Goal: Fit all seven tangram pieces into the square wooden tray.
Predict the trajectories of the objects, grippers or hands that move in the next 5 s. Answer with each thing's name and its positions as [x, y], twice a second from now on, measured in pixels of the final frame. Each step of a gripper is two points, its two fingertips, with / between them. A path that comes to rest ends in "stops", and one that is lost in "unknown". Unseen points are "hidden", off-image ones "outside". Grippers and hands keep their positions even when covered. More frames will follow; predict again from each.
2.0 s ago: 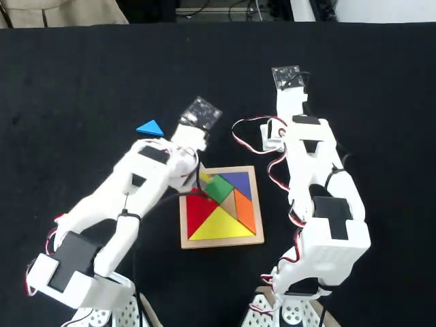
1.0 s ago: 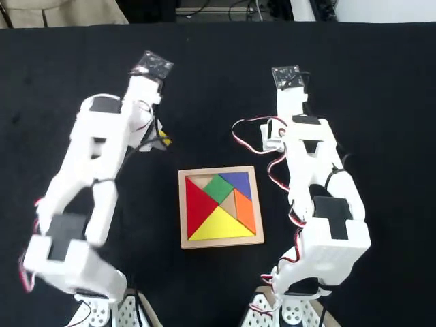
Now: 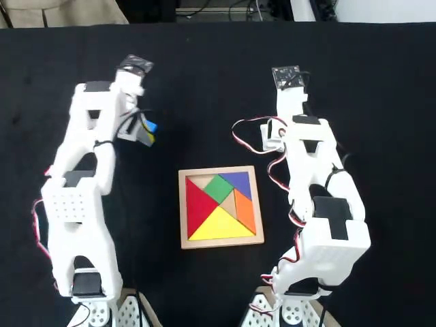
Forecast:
small blue triangle: [147, 127] [145, 118] [146, 117] hidden hidden hidden hidden [165, 117] [177, 126] [186, 130] [194, 128]
left gripper: [154, 142]/[150, 145] [149, 115]/[145, 120] [157, 123]/[151, 127] [157, 131]/[151, 134] [155, 133]/[149, 135] [153, 126]/[148, 128] [151, 119]/[146, 121] [155, 118]/[150, 119] [168, 126]/[163, 126] [178, 129]/[173, 128] [184, 125]/[179, 125]

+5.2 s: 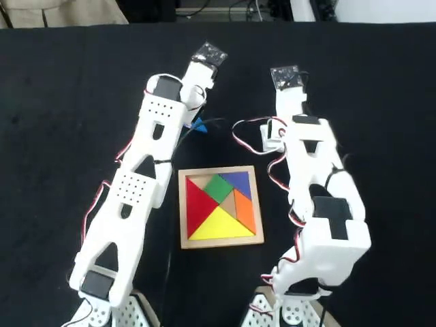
small blue triangle: [197, 127] [213, 134] [227, 144] [227, 144] [227, 144] [227, 144] [227, 144] hidden [224, 141] hidden hidden
left gripper: [186, 124]/[181, 123] [202, 132]/[198, 131] [219, 144]/[215, 142] [172, 82]/[166, 82] [108, 137]/[101, 139] [72, 189]/[65, 191] [85, 208]/[80, 210] [91, 216]/[86, 218] stops
right gripper: [287, 157]/[292, 157] [287, 157]/[292, 157] [292, 154]/[297, 154] [308, 135]/[314, 135] [274, 131]/[281, 126] [242, 137]/[251, 124] [232, 148]/[238, 132] [229, 151]/[231, 137] [227, 148]/[229, 136] [230, 140]/[233, 128] [235, 139]/[242, 130]

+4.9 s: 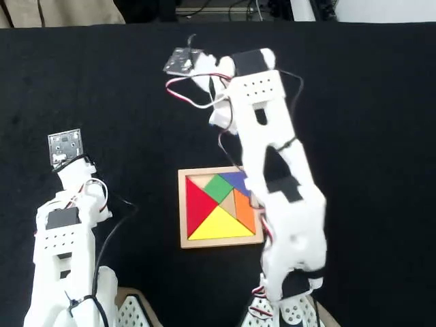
small blue triangle: hidden [240, 181] [239, 188] [237, 196] [237, 201] [238, 202] [234, 203] [226, 199] [217, 193] [209, 188] [201, 183]
right gripper: [236, 129]/[240, 119] [234, 177]/[247, 174] [233, 185]/[246, 182] [231, 192]/[244, 189] [236, 200]/[247, 197] [251, 208]/[257, 204] [244, 205]/[250, 201] [235, 199]/[240, 196] [226, 194]/[231, 190] [217, 191]/[222, 187] [210, 188]/[214, 184]

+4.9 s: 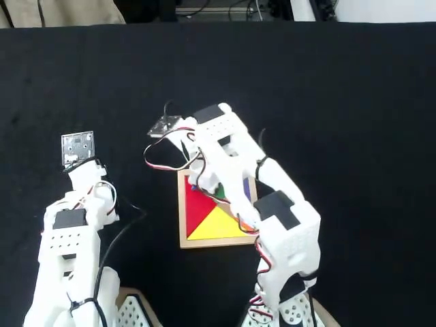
right gripper: [210, 190]/[215, 186] [207, 172]/[212, 168] [216, 174]/[221, 170] [222, 182]/[227, 178] [217, 183]/[222, 179] [209, 183]/[214, 178] [204, 180]/[208, 176] [209, 171]/[214, 167] [228, 183]/[234, 179] [233, 246]/[238, 241] [224, 246]/[228, 242]

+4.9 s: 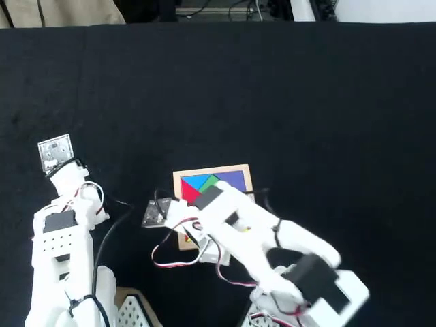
left gripper: [91, 219]/[85, 221] [91, 219]/[85, 221] [84, 164]/[78, 165] [78, 109]/[71, 109] [82, 138]/[75, 138] [88, 188]/[82, 189] [95, 238]/[89, 239] stops
right gripper: [226, 249]/[230, 244] [218, 240]/[222, 236] [257, 174]/[264, 172] [297, 108]/[305, 107] [303, 135]/[311, 134] [301, 185]/[309, 185] [300, 235]/[306, 235] [297, 235]/[303, 235] [294, 235]/[300, 235] stops

